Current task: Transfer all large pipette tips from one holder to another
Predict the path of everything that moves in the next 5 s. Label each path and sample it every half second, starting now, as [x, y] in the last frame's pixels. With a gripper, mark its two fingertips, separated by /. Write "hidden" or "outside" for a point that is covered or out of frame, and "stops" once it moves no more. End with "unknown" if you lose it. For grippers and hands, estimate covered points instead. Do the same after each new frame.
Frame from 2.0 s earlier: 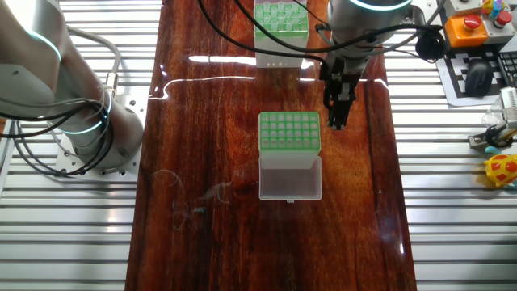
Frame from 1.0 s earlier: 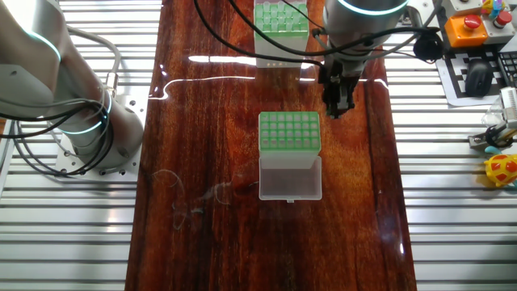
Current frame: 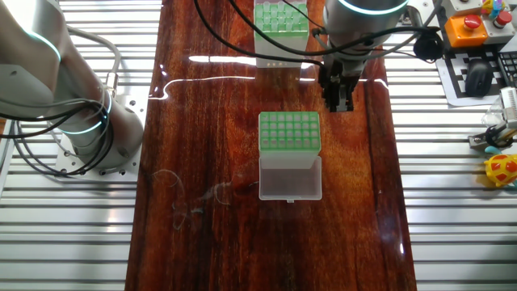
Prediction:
gripper: [329, 106]/[329, 106] [329, 106]/[329, 106] [329, 106]/[329, 106] [329, 106]/[329, 106] [329, 106]/[329, 106] [329, 106]/[329, 106] [328, 106]/[328, 106] [328, 107]/[328, 107] [328, 106]/[328, 106] [333, 76]/[333, 76] [328, 65]/[328, 65]

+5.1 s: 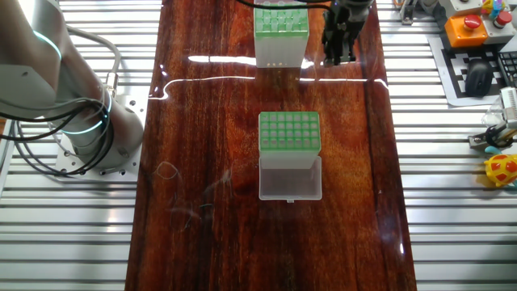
gripper: [328, 65]/[328, 65] [328, 62]/[329, 63] [314, 31]/[320, 43] [315, 25]/[318, 40] [317, 23]/[318, 37] [310, 6]/[310, 20] [310, 6]/[312, 19] [310, 9]/[311, 16] [310, 5]/[311, 18] [308, 5]/[309, 19] [304, 8]/[305, 20]

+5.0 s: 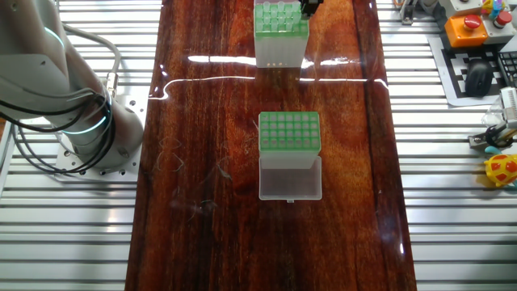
gripper: [303, 11]/[304, 19] [304, 11]/[304, 18] [305, 10]/[305, 17] [305, 10]/[305, 16] [305, 10]/[305, 16] [305, 10]/[305, 17] [305, 10]/[305, 17] [307, 3]/[307, 6] stops

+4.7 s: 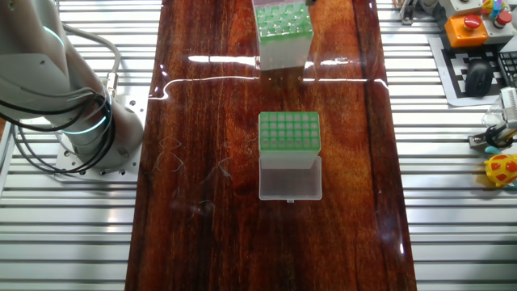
gripper: [308, 2]/[309, 5] [309, 3]/[309, 6] [309, 3]/[310, 6] outside outside outside outside outside stops

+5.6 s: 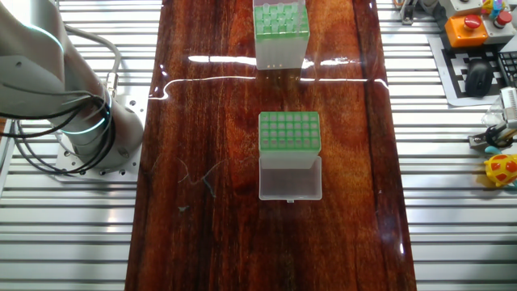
translucent large pipette tip: [300, 14] [300, 14] [300, 15] [295, 50] [292, 53] [296, 74] [296, 90] [291, 101] [286, 112] [281, 120] [281, 121]
gripper: outside outside outside/[306, 1] [298, 25]/[300, 29] [298, 29]/[299, 32] [302, 57]/[304, 61] [301, 67]/[303, 72] [300, 74]/[301, 78] [288, 94]/[290, 98] [282, 102]/[285, 106] [285, 101]/[287, 105]

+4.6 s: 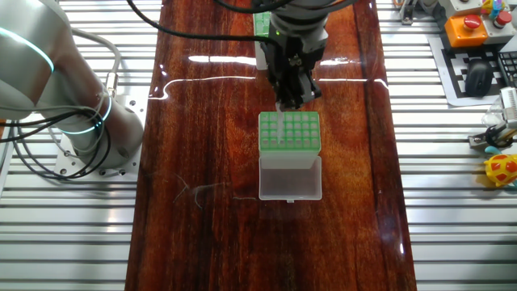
translucent large pipette tip: [280, 122] [282, 121] [283, 120] [283, 123] [284, 125] [284, 128] [283, 137] [282, 144] stops
gripper: [284, 102]/[286, 106] [286, 100]/[288, 104] [287, 101]/[289, 105] [286, 103]/[288, 107] [286, 105]/[288, 109] [287, 108]/[289, 112] [283, 101]/[292, 117] [287, 93]/[293, 107] [291, 71]/[294, 80] [290, 69]/[293, 78] [296, 49]/[300, 56]

